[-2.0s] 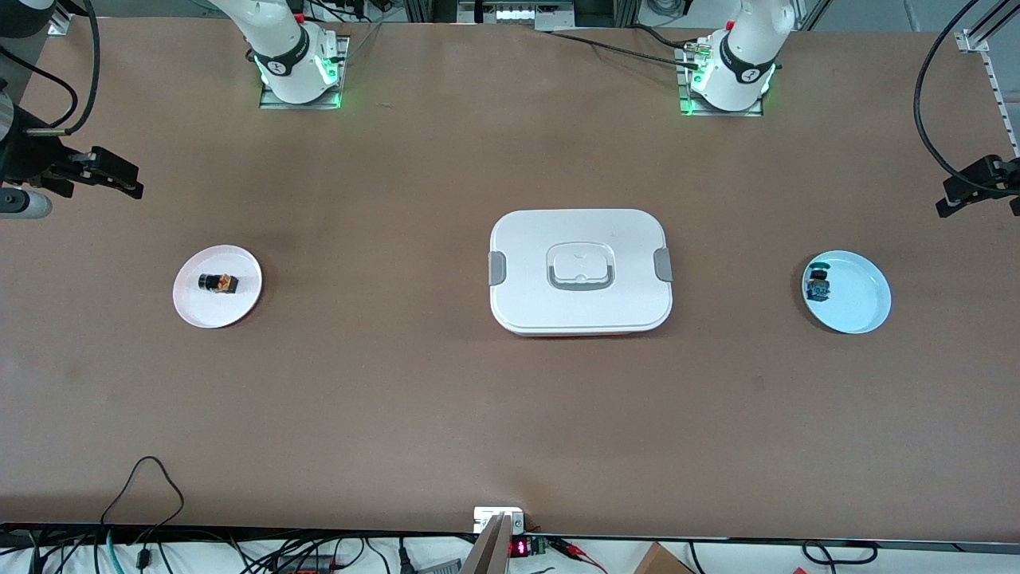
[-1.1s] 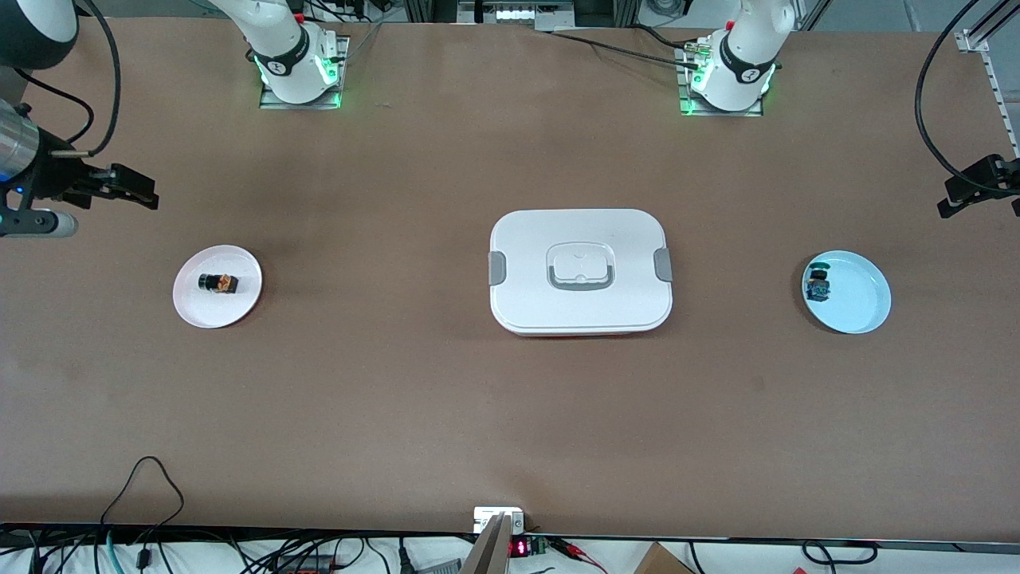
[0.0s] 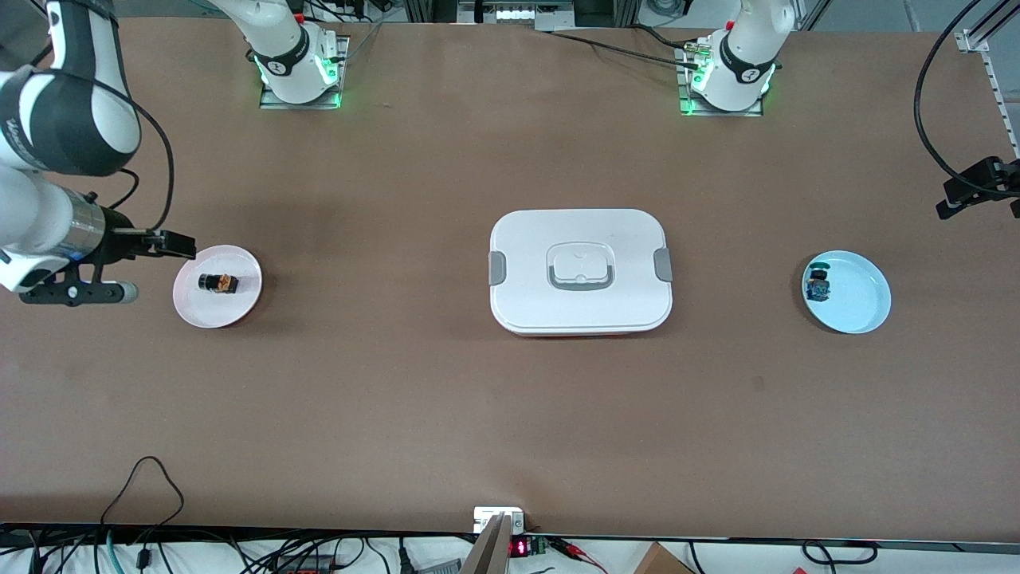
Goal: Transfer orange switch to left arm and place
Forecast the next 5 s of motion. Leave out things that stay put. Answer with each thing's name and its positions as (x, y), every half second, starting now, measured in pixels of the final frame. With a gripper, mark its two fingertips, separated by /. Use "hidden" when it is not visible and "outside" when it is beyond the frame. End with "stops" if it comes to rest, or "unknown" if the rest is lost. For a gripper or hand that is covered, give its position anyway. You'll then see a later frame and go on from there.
robot's left gripper: (942, 213)/(1012, 212) (942, 213)/(1012, 213) (942, 213)/(1012, 213) (942, 213)/(1012, 213) (942, 213)/(1012, 213) (942, 213)/(1012, 213) (942, 213)/(1012, 213) (944, 213)/(1017, 213) (935, 216)/(1009, 216) (917, 195)/(990, 199) (916, 176)/(992, 181)
robot's right gripper: (137, 254)/(191, 254) (165, 278)/(215, 277) (174, 280)/(219, 277) (187, 286)/(231, 283) (183, 286)/(225, 284) (193, 286)/(234, 285) (195, 285)/(236, 285) (195, 284)/(236, 284) (199, 284)/(234, 284) (202, 284)/(232, 281) (194, 275)/(225, 272)

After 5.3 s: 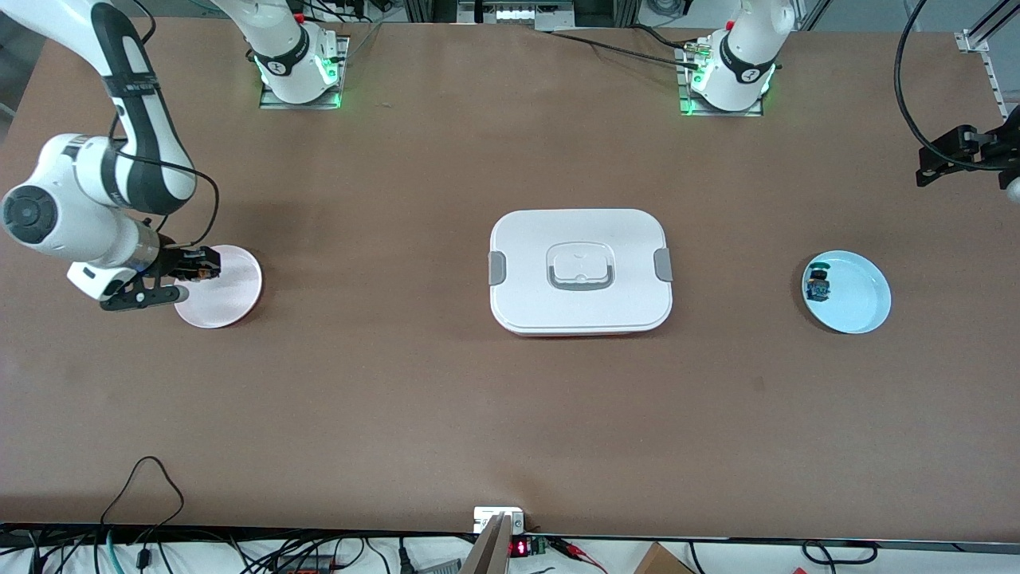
orange and black switch: (198, 268) (220, 266) (299, 244) (391, 214) (480, 186) (568, 157) (580, 155) (589, 153) (599, 152) stops
robot's left gripper: (921, 179)/(998, 182) (904, 170)/(974, 177) (896, 161)/(911, 181) (879, 180)/(859, 206) (866, 201)/(837, 229) (851, 194)/(812, 222) (759, 207)/(731, 223) (677, 169)/(666, 191) (631, 160)/(618, 179) (616, 146)/(606, 167) (604, 125)/(600, 149)
robot's right gripper: (182, 274)/(215, 269) (192, 279)/(227, 268) (283, 266)/(311, 239) (414, 206)/(433, 164) (506, 174)/(512, 124) (571, 179)/(575, 129) (597, 175)/(599, 123) (604, 176)/(606, 126) (605, 174)/(607, 124) (611, 163)/(610, 114) (611, 164)/(610, 114)

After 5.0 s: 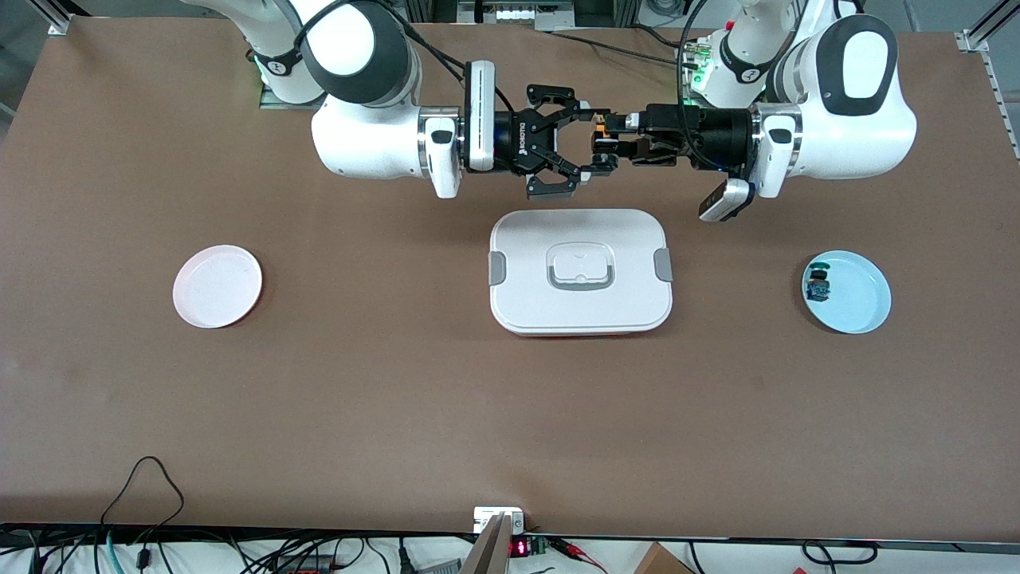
orange and black switch: (604, 145) (604, 145) (608, 145) (638, 145) (735, 173) (841, 218) (853, 252) (861, 284) (867, 301) stops
robot's left gripper: (604, 124)/(600, 149) (599, 130)/(596, 145) (598, 132)/(595, 143) (628, 129)/(623, 141) (718, 161)/(721, 170) (832, 214)/(849, 216) (870, 258)/(889, 261) (861, 289)/(880, 291) (858, 301)/(886, 304) (890, 321)/(940, 328) (935, 281)/(997, 296)
robot's right gripper: (611, 164)/(610, 114) (611, 165)/(610, 115) (612, 165)/(610, 115) (606, 172)/(604, 106) (573, 180)/(568, 112) (495, 219)/(488, 155) (429, 224)/(420, 158) (383, 231)/(379, 168) (340, 236)/(347, 188) (275, 241)/(307, 217) (207, 225)/(260, 216)

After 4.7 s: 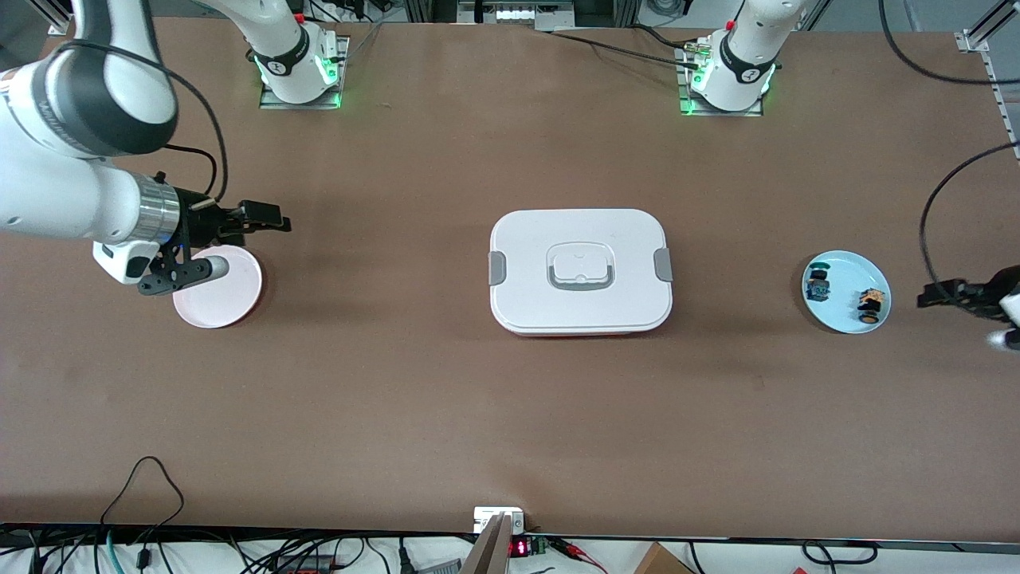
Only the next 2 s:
robot's left gripper: (922, 301)/(976, 311) (901, 265)/(967, 286) (899, 208)/(967, 222) (870, 209)/(931, 212) (867, 218)/(928, 221)
robot's right gripper: (241, 239)/(284, 225) (162, 226)/(220, 221) (97, 223)/(155, 223) (101, 224)/(158, 224) (102, 208)/(159, 208)

